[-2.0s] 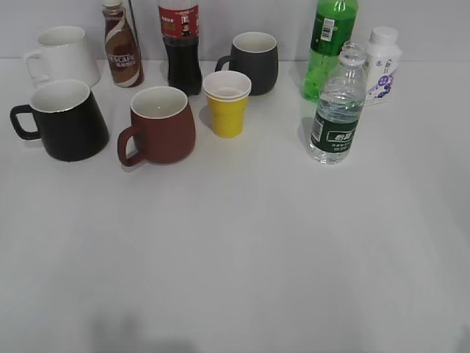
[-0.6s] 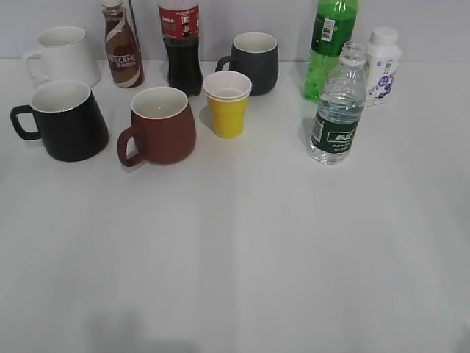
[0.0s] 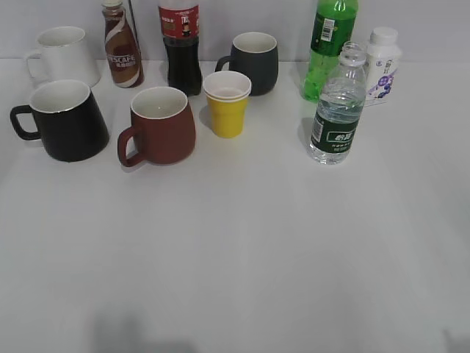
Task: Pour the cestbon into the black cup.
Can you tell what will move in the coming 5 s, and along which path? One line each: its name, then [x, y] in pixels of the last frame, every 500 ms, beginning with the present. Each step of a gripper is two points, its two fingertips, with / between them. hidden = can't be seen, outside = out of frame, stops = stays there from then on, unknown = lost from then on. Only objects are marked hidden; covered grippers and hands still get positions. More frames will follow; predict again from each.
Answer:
black mug with white interior: [65, 121] [65, 121] [65, 121] [65, 121] [66, 120] [59, 102] [41, 66] [31, 47] [34, 47] stops
robot's left gripper: outside outside [3, 163]/[26, 162] outside/[19, 126] [18, 121]/[37, 121] [28, 108]/[31, 108] outside outside outside stops
robot's right gripper: outside outside outside outside outside outside outside [383, 144]/[423, 138] [347, 226]/[381, 222] [368, 142]/[407, 137] [342, 135]/[388, 127]

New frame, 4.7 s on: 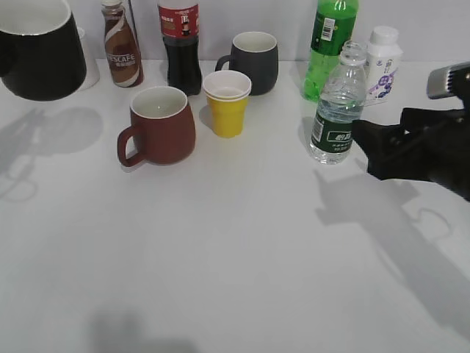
black mug with white interior: [35, 48] [35, 48] [35, 48] [114, 89] [191, 137] [200, 148] [202, 154] [201, 149] [171, 109] [76, 62] [56, 98]
clear Cestbon water bottle: [339, 106] [339, 106] [340, 105] [320, 79] [294, 48] [283, 54] [280, 45] [280, 46] [297, 61] [338, 51] [357, 68]
robot's left gripper: outside outside outside [76, 39]/[79, 41] [173, 95]/[176, 97] [170, 107]/[173, 108] [176, 113]/[178, 115] [175, 112]/[177, 114] [153, 77]/[155, 78] [13, 37]/[16, 37] [23, 96]/[25, 96]
robot's right gripper: [359, 129]/[403, 120] [335, 131]/[379, 124] [313, 119]/[350, 115] [289, 101]/[315, 82] [266, 67]/[280, 26] [269, 68]/[269, 25] [273, 44]/[268, 2] [272, 46]/[270, 3] [259, 86]/[281, 54] [321, 64]/[352, 53] [327, 93]/[357, 84]

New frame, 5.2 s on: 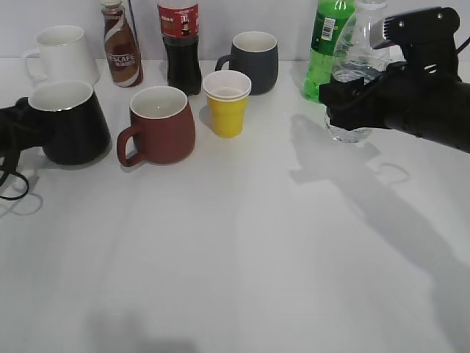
clear Cestbon water bottle: [358, 72] [358, 72] [358, 69] [369, 68] [354, 107] [348, 112] [345, 115] stops
robot's left gripper: [30, 110]/[33, 110] [30, 116]/[36, 116] [19, 118]/[36, 118] outside/[10, 135] outside outside outside outside stops
robot's right gripper: [327, 93]/[357, 84] [327, 92]/[357, 84] [327, 89]/[357, 81] [345, 80]/[376, 76] [328, 124]/[355, 120] [317, 115]/[357, 106] [353, 57]/[403, 41] [464, 86]/outside outside stops

